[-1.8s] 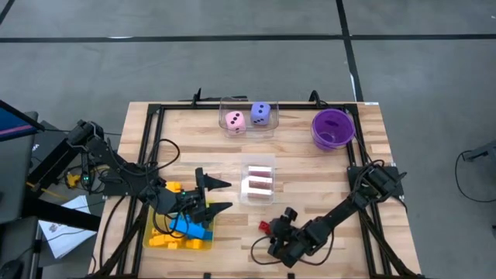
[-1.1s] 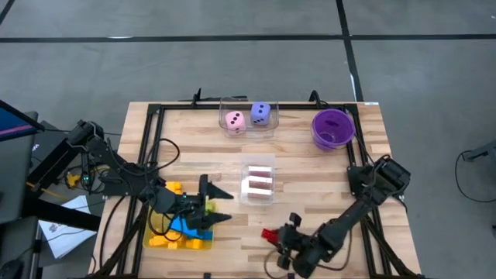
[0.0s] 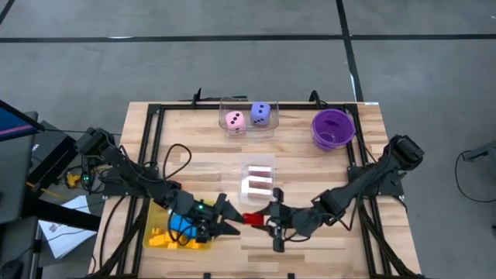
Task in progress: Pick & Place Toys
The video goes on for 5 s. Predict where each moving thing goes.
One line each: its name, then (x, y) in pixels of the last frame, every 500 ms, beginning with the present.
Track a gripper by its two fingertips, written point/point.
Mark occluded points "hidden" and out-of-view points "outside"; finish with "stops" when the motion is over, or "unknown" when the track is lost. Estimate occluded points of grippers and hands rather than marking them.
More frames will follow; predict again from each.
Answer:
red toy block: (253, 219) (249, 225) (245, 225) (245, 223) (244, 222) (238, 218) (231, 215) (221, 214) (206, 214) (191, 215) (186, 219)
robot's left gripper: (246, 223)/(240, 233) (248, 217)/(243, 228) (252, 223)/(247, 231) (250, 226)/(248, 228) (251, 222)/(250, 225) (251, 221)/(249, 224) (245, 216)/(244, 220) (224, 213)/(224, 218) (207, 218)/(207, 223) (198, 213)/(198, 219) (190, 215)/(191, 221)
robot's right gripper: (252, 226)/(253, 216) (248, 230)/(248, 220) (244, 229)/(244, 218) (245, 230)/(244, 220) (245, 232)/(245, 219) (254, 236)/(252, 221) (273, 229)/(272, 212) (275, 216)/(275, 200) (278, 209)/(279, 193) (275, 202)/(276, 187) (276, 202)/(276, 187)

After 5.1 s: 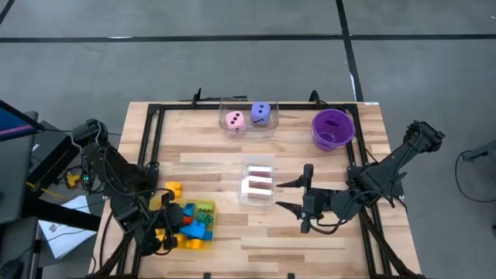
red toy block: (184, 219) (186, 220) (188, 220) (198, 213) stops
robot's left gripper: (190, 217)/(190, 223) (191, 217)/(191, 223) (193, 217)/(193, 224) (194, 212)/(195, 224) (199, 215)/(198, 223) (201, 213)/(201, 213) (209, 192)/(209, 192) (213, 187)/(213, 187) (204, 182)/(204, 182) (196, 179)/(196, 179) (194, 176)/(194, 176)
robot's right gripper: (276, 202)/(276, 187) (276, 202)/(277, 187) (276, 202)/(277, 187) (276, 203)/(277, 187) (276, 203)/(277, 187) (279, 209)/(279, 193) (282, 214)/(282, 198) (283, 217)/(283, 201) (286, 220)/(286, 204) (288, 223)/(289, 207) (291, 225)/(291, 209)

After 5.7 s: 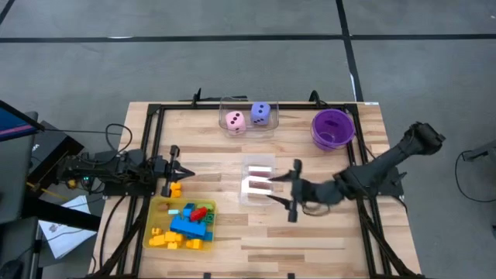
robot's right gripper: (267, 195)/(269, 181) (259, 179)/(256, 166) (275, 153)/(271, 141) (306, 156)/(305, 144) (315, 165)/(313, 153) (312, 169)/(311, 158) (312, 169)/(312, 158) (312, 172)/(311, 162) (310, 169)/(310, 160) stops

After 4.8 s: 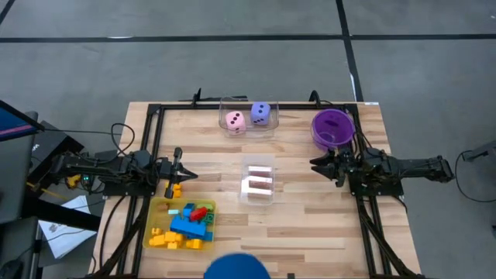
robot's left gripper: (198, 176)/(198, 177) (198, 176)/(198, 177) (198, 176)/(198, 177) (190, 163)/(190, 163) (164, 160)/(165, 161) (175, 121)/(175, 121) (175, 84)/(175, 84) (192, 86)/(193, 87) (214, 68)/(217, 70) (179, 108)/(194, 115) (170, 152)/(187, 156)

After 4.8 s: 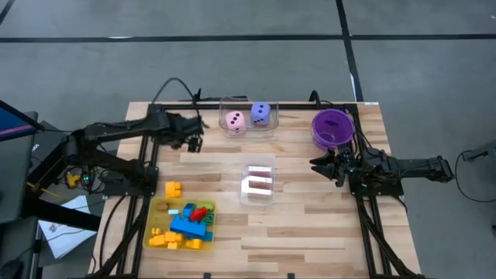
yellow toy block: (173, 189) (173, 189) (173, 189) (173, 190) (179, 189) (195, 172) (199, 170) (199, 173) (198, 174) (198, 165) (200, 174)
robot's left gripper: (173, 139)/(190, 144) (170, 164)/(185, 168) (166, 179)/(180, 182) (166, 187)/(180, 190) (172, 184)/(186, 186) (189, 166)/(202, 168) (189, 167)/(204, 168) (188, 172)/(206, 173) (189, 173)/(207, 175) (194, 166)/(206, 168) (201, 159)/(210, 163)

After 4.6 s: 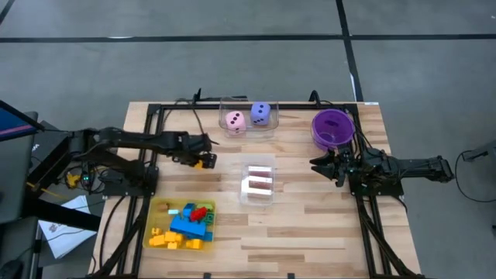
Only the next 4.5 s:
yellow toy block: (198, 163) (201, 177) (195, 207) (184, 234) (187, 237) (192, 236) (192, 235) (198, 236) (204, 230) (205, 223)
robot's left gripper: (196, 163)/(208, 165) (202, 167)/(209, 172) (199, 209)/(201, 215) (175, 242)/(181, 249) (183, 243)/(189, 251) (186, 236)/(191, 245) (187, 232)/(190, 243) (189, 232)/(192, 245) (188, 231)/(191, 246) (201, 218)/(201, 232)

